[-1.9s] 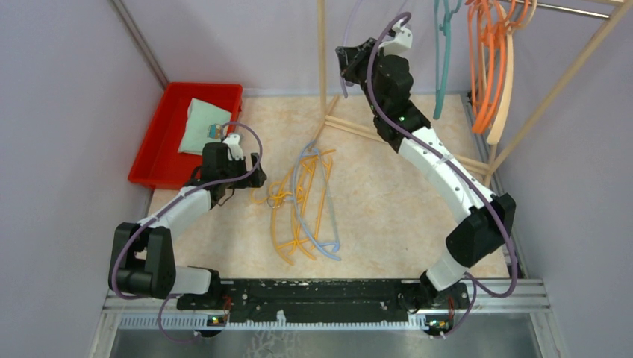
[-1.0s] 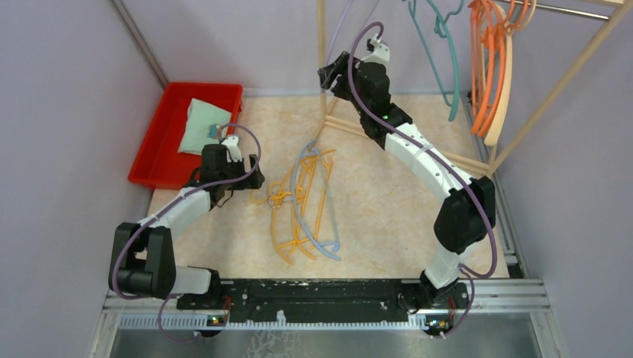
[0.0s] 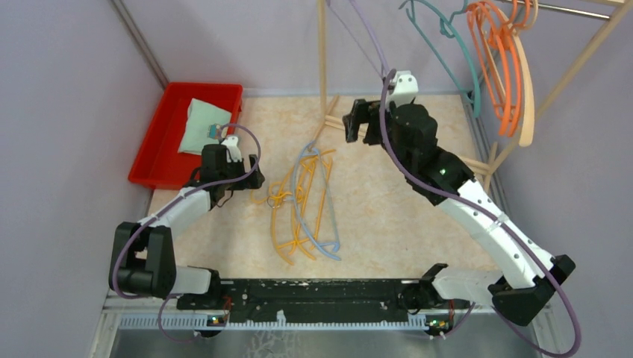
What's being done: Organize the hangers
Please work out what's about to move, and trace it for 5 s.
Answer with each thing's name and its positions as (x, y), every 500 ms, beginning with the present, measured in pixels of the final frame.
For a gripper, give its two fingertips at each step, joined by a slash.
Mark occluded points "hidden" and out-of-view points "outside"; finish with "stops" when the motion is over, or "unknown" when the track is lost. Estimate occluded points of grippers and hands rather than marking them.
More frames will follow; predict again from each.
light blue hanger: (313, 202) (313, 202) (313, 202) (313, 201) (313, 199) (343, 170) (373, 122) (367, 71) (373, 41) (374, 26) (379, 38)
beige wooden hanger: (521, 72) (524, 74) (525, 74) (526, 74) (528, 73) (529, 73) (531, 72) (538, 70) (536, 70) (532, 70) (530, 73)
robot's right gripper: (345, 116)/(376, 113) (315, 188)/(334, 175) (296, 220)/(307, 209) (302, 235)/(311, 225) (306, 231)/(306, 231) (332, 198)/(333, 198) (355, 141)/(355, 141) (340, 94)/(340, 95) (349, 54)/(350, 54) (353, 43)/(354, 44) (353, 66)/(354, 66)

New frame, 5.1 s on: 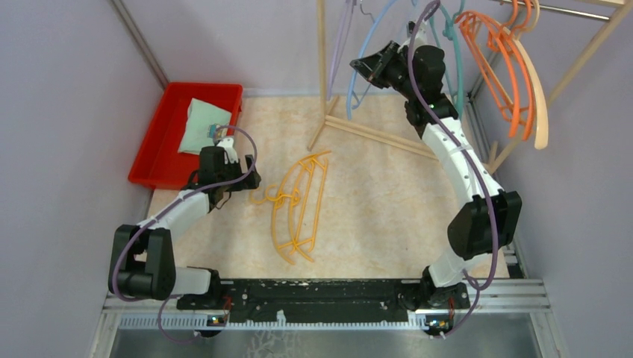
light blue hanger: (381, 43) (375, 33) (373, 28) (373, 24) (367, 19) (352, 19) (348, 21) (350, 23) stops
orange hanger: (493, 65) (492, 64) (492, 66) (487, 63) (485, 64) (485, 64) (482, 63) (482, 60) stops
orange hanger: (505, 67) (505, 66) (504, 68) (497, 65) (496, 66) (495, 66) (493, 65) (494, 62) (492, 61) (486, 60) (485, 60)
beige wooden hanger: (530, 74) (525, 74) (519, 75) (508, 71) (507, 72) (505, 72) (501, 71) (500, 70) (496, 69) (489, 66) (489, 65)
robot's right gripper: (354, 62)/(354, 63) (352, 54)/(353, 54) (350, 46)/(351, 46) (352, 43)/(352, 43) (344, 37)/(344, 37) (326, 40)/(327, 40) (321, 53)/(328, 58) (333, 48)/(353, 57) (359, 54)/(375, 58) (369, 48)/(391, 48) (387, 29)/(420, 31)

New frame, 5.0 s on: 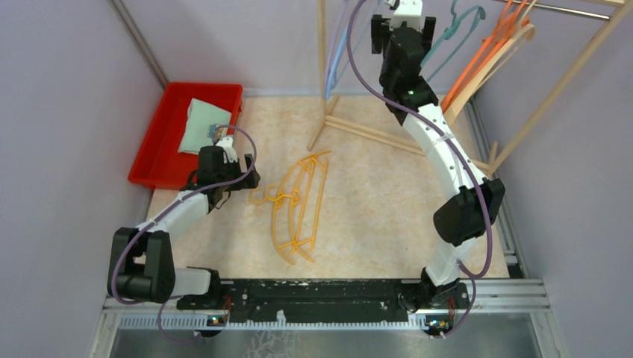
purple hanger: (338, 28) (334, 27) (335, 27) (338, 27) (339, 25) (340, 25) (343, 25) (345, 25) (348, 24) (351, 22) (352, 17)
light blue hanger: (349, 27) (347, 26) (350, 27) (351, 27) (349, 26) (351, 26) (354, 26) (358, 26) (361, 25) (364, 22) (362, 17)
yellow hanger: (305, 206) (305, 206) (305, 206) (305, 206) (305, 206) (305, 206) (305, 206) (305, 206) (305, 206) (307, 204) (324, 190)
teal hanger: (450, 48) (468, 55) (517, 71) (567, 76) (536, 71) (534, 70) (523, 72) (521, 73) (516, 73) stops
orange hanger: (478, 58) (491, 60) (526, 71) (562, 79) (542, 72) (543, 73) (535, 76) (533, 76) (527, 75) stops
orange hanger: (485, 60) (498, 62) (532, 73) (572, 79) (551, 73) (554, 75) (547, 78) (543, 78) (536, 77) stops
beige wooden hanger: (489, 65) (502, 67) (539, 80) (589, 82) (583, 79) (580, 81) (569, 84) (555, 84) (544, 81) stops
robot's right gripper: (388, 29)/(421, 30) (427, 27)/(459, 33) (471, 33)/(505, 43) (501, 45)/(535, 57) (467, 55)/(505, 63) (387, 79)/(421, 80) (290, 168)/(314, 155) (284, 198)/(302, 188) (285, 221)/(298, 214) (290, 211)/(290, 211) (313, 202)/(314, 201)

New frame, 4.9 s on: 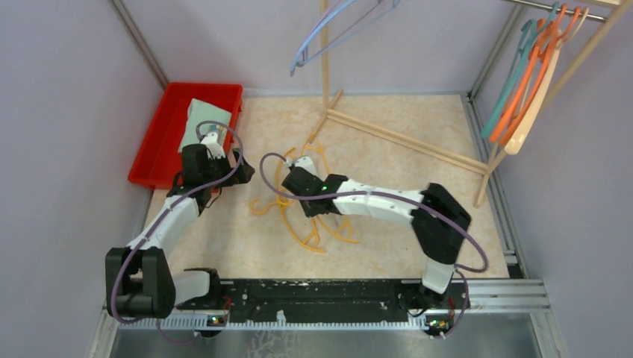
light blue hanger: (362, 17) (363, 20) (363, 19) (362, 19) (360, 19) (358, 20) (358, 20) (359, 20) (359, 19) (355, 20) (350, 23)
yellow hanger: (318, 196) (359, 150) (387, 93) (404, 44) (408, 29) (408, 28) (411, 23) (417, 27) (433, 34) (408, 35) (403, 36)
beige wooden hanger: (544, 82) (546, 83) (547, 82) (549, 83) (554, 84) (556, 84) stops
robot's right gripper: (312, 206)/(313, 206) (348, 164)/(349, 164) (377, 74)/(378, 74) (392, 32)/(392, 32) (390, 31)/(390, 32) (389, 38)/(389, 38) (394, 23)/(395, 23) (405, 24)/(406, 25) (422, 28)/(427, 33) (429, 36)/(450, 53) (345, 111)/(366, 109)

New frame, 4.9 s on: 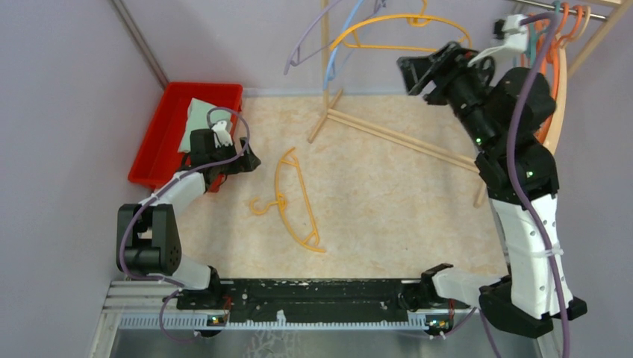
yellow hanger: (292, 202) (292, 202) (292, 202) (294, 201) (308, 194) (380, 168) (431, 99) (430, 65) (415, 70) (419, 73) (446, 68)
beige wooden hanger: (560, 85) (555, 84) (555, 84) (556, 84) (553, 84) (549, 83) (549, 83) (548, 83) (547, 82) stops
robot's right gripper: (397, 59)/(421, 63) (295, 206)/(311, 195) (279, 233)/(291, 223) (287, 225)/(292, 221) (299, 225)/(299, 224) (355, 184)/(355, 184) (403, 147)/(404, 147) (403, 82)/(404, 82) (382, 95)/(383, 95) (382, 95)/(382, 95) (414, 82)/(414, 82)

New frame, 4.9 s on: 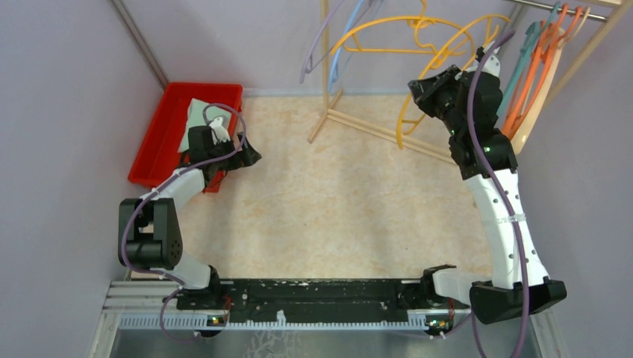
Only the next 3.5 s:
yellow hanger: (445, 69) (452, 57) (460, 47) (468, 39) (480, 39) (474, 37) (468, 49) (471, 50)
teal hanger: (513, 74) (512, 73) (512, 73) (512, 73) (516, 73) (516, 73) (525, 73) (526, 68)
orange hanger: (525, 75) (525, 74) (525, 74) (526, 74) (531, 74) (530, 74) (540, 75) (540, 69)
orange hanger: (533, 77) (532, 76) (532, 76) (533, 76) (538, 76) (537, 76) (548, 77) (550, 72)
beige wooden hanger: (543, 81) (541, 80) (541, 80) (542, 80) (546, 81) (545, 81) (558, 84) (571, 80)
robot's right gripper: (413, 83)/(413, 83) (421, 72)/(422, 73) (432, 56)/(432, 56) (443, 49)/(444, 50) (458, 50)/(458, 51) (457, 47)/(468, 63) (446, 66)/(471, 86) (424, 136)/(455, 146)

